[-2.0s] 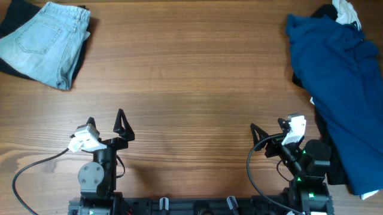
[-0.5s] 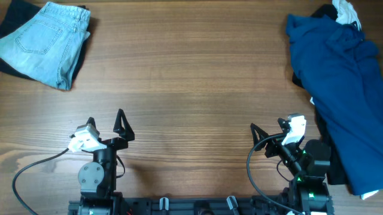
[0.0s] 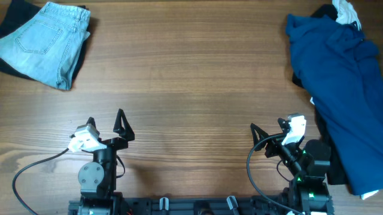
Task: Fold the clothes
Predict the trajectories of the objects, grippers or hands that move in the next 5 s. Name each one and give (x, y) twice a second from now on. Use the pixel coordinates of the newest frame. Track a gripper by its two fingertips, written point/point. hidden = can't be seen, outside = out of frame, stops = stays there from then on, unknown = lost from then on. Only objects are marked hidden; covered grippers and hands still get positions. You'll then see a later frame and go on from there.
robot's right gripper: (252, 125)/(277, 120) (252, 125)/(277, 120) (252, 125)/(277, 120) (252, 125)/(277, 120) (254, 124)/(279, 120) (274, 118)/(304, 122) (279, 106)/(312, 106) (269, 102)/(306, 90) (264, 111)/(290, 95) (288, 129)/(283, 111) (277, 131)/(275, 112)

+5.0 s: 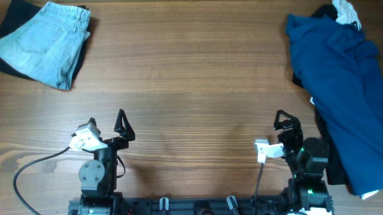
robot's right gripper: (277, 131)/(275, 112) (235, 146)/(249, 118) (232, 161)/(240, 132) (232, 163)/(241, 134) (233, 163)/(239, 144) (231, 167)/(237, 146) (230, 175)/(235, 149) (231, 180)/(235, 152) (233, 163)/(239, 133) (237, 137)/(248, 122) (241, 130)/(252, 119)

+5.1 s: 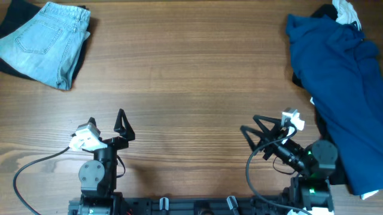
robot's left gripper: (93, 118)/(120, 111) (104, 117)/(131, 113) (111, 111)/(138, 111) (111, 96)/(137, 102) (121, 101)/(146, 105) (130, 104)/(152, 105) (132, 106)/(154, 106) (139, 112)/(160, 110) (150, 112)/(171, 113) (156, 114)/(177, 116) (157, 113)/(177, 116)
robot's right gripper: (243, 126)/(254, 117) (266, 84)/(286, 84) (277, 73)/(306, 78) (278, 72)/(309, 75) (301, 75)/(326, 85) (340, 84)/(356, 107) (351, 95)/(360, 121) (362, 82)/(372, 98) (351, 78)/(360, 92) (358, 92)/(362, 106) (373, 93)/(375, 108)

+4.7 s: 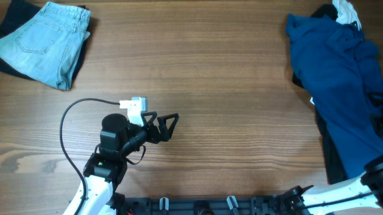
robot's right gripper: (371, 93)/(372, 113) (365, 87)/(369, 98) (349, 90)/(354, 95) (360, 97)/(364, 106) (380, 97)/(382, 106) (381, 94)/(382, 102) (351, 82)/(353, 89) (347, 87)/(347, 87) (353, 83)/(353, 83) (365, 60)/(365, 60) (360, 69)/(361, 71)

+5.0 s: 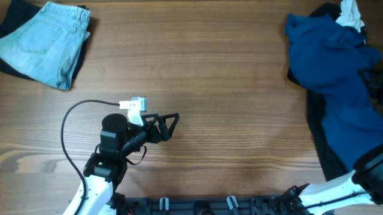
blue polo shirt: (342, 87) (341, 87) (341, 87) (345, 90) (335, 85) (302, 96) (269, 109) (250, 119) (244, 123) (239, 125) (236, 126)
robot's left gripper: (158, 115)/(178, 116) (158, 115)/(178, 116) (166, 115)/(168, 115) (167, 115)/(168, 115) (166, 113)/(167, 113) (166, 113)/(166, 113) (164, 112)/(164, 112) (159, 109)/(160, 109) (148, 104)/(151, 103) (142, 107)/(155, 104) (165, 100)/(178, 98)
robot's right gripper: (360, 69)/(361, 71) (360, 67)/(364, 76) (362, 70)/(363, 70) (375, 55)/(375, 56) (299, 47)/(299, 47) (236, 62)/(236, 62) (192, 94)/(192, 94) (183, 123)/(184, 123) (191, 129)/(193, 128) (184, 123)/(202, 121) (195, 109)/(217, 106)

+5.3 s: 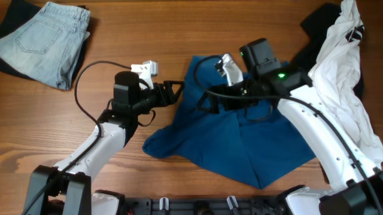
blue polo shirt: (236, 126) (236, 126) (236, 126) (236, 126) (234, 121) (223, 114) (204, 110) (179, 111) (160, 115) stops
robot's left gripper: (171, 85)/(184, 84) (183, 101)/(194, 100) (181, 116)/(193, 114) (187, 113)/(187, 113) (190, 90)/(190, 90) (157, 74)/(157, 74) (126, 83)/(126, 83) (99, 83)/(99, 83) (69, 94)/(74, 85) (72, 97)/(81, 81) (83, 96)/(92, 82)
robot's right gripper: (198, 106)/(220, 102) (214, 76)/(238, 69) (215, 75)/(239, 66) (217, 77)/(235, 70) (223, 77)/(229, 75) (223, 77)/(229, 75) (223, 79)/(230, 77) (223, 80)/(230, 77) (218, 83)/(235, 76) (200, 106)/(218, 96) (161, 124)/(179, 116)

